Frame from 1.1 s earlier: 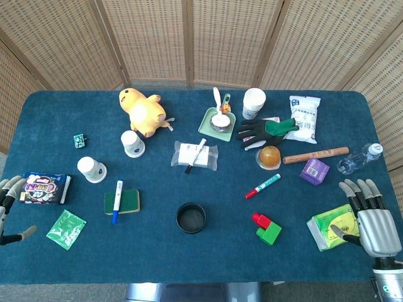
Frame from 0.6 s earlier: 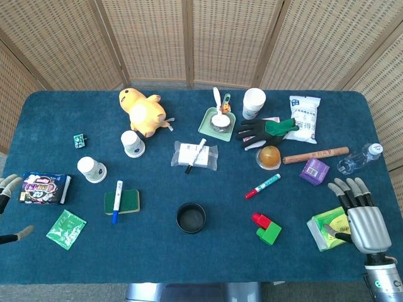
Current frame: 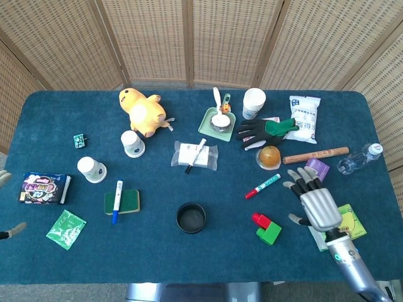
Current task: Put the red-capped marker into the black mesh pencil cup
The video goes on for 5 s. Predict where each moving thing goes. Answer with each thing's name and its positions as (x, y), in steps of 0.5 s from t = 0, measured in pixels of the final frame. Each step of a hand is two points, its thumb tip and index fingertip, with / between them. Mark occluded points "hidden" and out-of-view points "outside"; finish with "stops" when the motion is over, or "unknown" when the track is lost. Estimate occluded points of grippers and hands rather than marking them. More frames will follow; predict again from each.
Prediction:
right robot hand: (290, 216)/(284, 184) (276, 207)/(269, 180) (267, 200)/(262, 178) (261, 193)/(258, 178) (259, 190)/(256, 179) (257, 188)/(254, 180) (258, 190)/(254, 181) (260, 191)/(256, 182) (259, 192)/(256, 184) (260, 191)/(259, 183) (262, 193)/(263, 185)

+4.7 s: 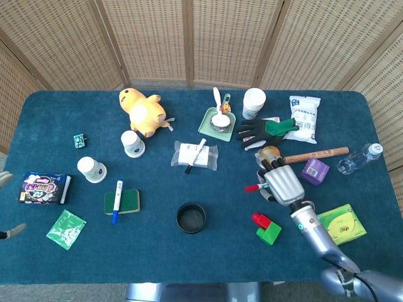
red-capped marker: (263, 186) (264, 191) (239, 212) (210, 220) (193, 213) (191, 209) (192, 211) (187, 223) (192, 215) (195, 216) (196, 219)
right robot hand: (261, 190)/(261, 182) (262, 194)/(264, 187) (238, 217)/(239, 208) (211, 226)/(210, 217) (193, 217)/(194, 209) (192, 213)/(191, 203) (196, 212)/(192, 202) (210, 206)/(204, 196) (253, 190)/(249, 167) (303, 200)/(302, 173) (332, 209)/(333, 182)

